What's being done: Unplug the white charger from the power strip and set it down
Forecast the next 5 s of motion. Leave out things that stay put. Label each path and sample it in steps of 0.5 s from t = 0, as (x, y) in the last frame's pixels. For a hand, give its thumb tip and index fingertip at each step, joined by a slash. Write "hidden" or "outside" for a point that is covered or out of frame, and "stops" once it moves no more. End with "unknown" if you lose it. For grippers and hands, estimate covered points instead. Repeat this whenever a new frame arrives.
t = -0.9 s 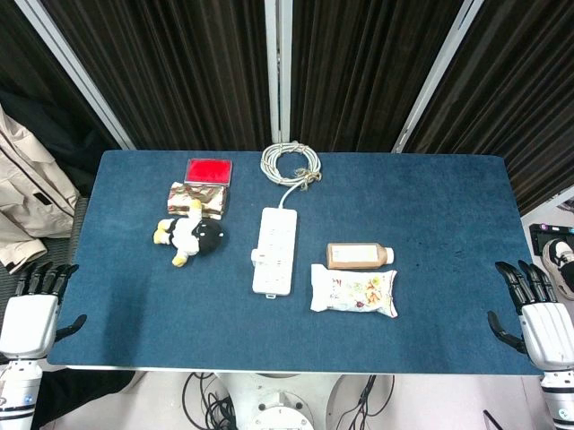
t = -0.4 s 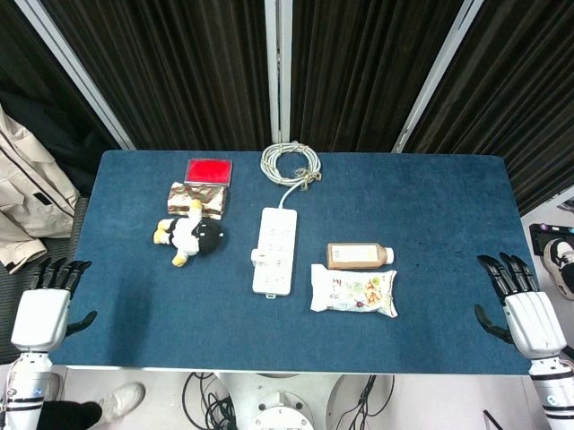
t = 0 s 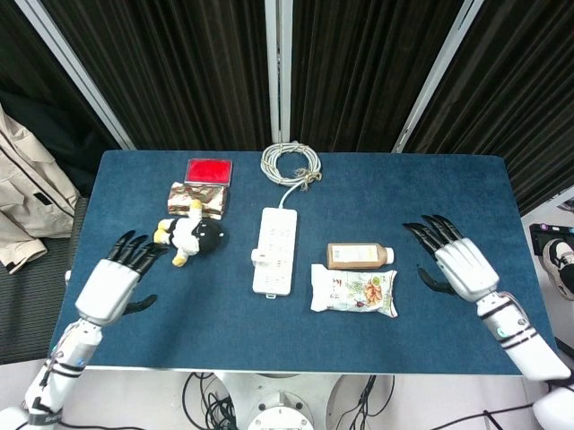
white charger: (262, 257) (262, 257) (262, 257) (262, 257) (262, 257) (262, 257) (261, 256) (260, 255) (259, 254) (253, 248) (229, 254)
left robot hand: (156, 297)/(168, 249) (231, 273)/(257, 233) (256, 279)/(282, 245) (262, 280)/(284, 253) (261, 269)/(275, 252) (262, 268)/(275, 251) (262, 266)/(274, 250) (261, 265)/(272, 249) (260, 265)/(270, 249) (256, 259)/(264, 242) (230, 262)/(238, 243)
right robot hand: (419, 268)/(404, 225) (338, 242)/(308, 210) (312, 242)/(282, 216) (307, 248)/(279, 226) (306, 249)/(279, 228) (305, 250)/(282, 231) (305, 250)/(283, 232) (305, 250)/(283, 233) (305, 250)/(283, 233) (305, 250)/(283, 233) (309, 247)/(290, 232)

